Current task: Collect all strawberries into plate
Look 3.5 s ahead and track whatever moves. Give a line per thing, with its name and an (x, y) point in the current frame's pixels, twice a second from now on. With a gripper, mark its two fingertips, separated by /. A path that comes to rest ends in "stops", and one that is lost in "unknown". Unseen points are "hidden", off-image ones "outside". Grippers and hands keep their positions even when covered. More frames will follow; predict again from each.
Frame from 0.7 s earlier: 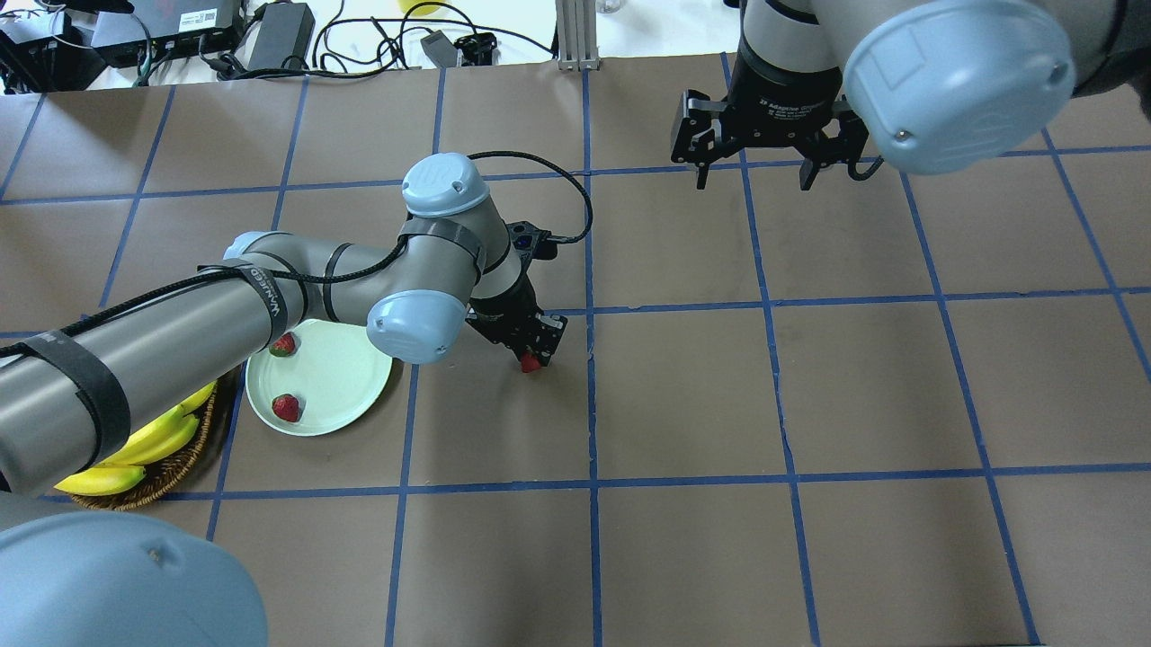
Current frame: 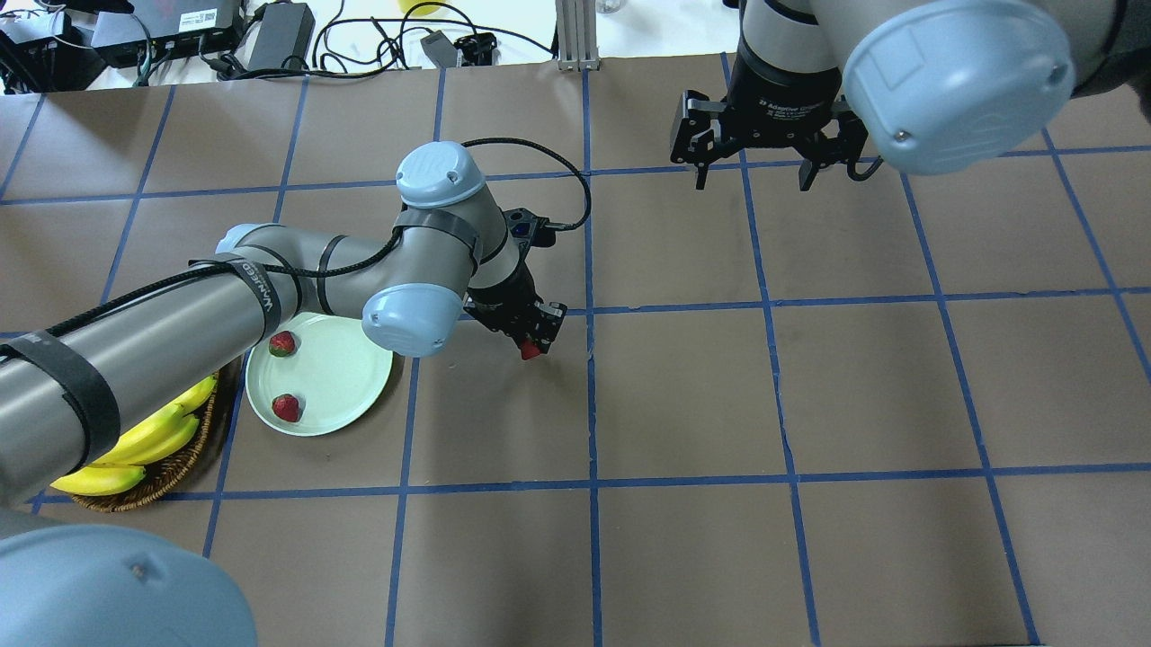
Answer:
red strawberry: (529, 349) (421, 325) (320, 307) (307, 336) stops
robot's left gripper: (517, 325)/(536, 328) (398, 280)/(419, 282) (316, 305)/(337, 307) (282, 286)/(341, 290) (236, 218)/(314, 218) (244, 229)/(333, 223) (229, 245)/(323, 238) (233, 263)/(326, 254)

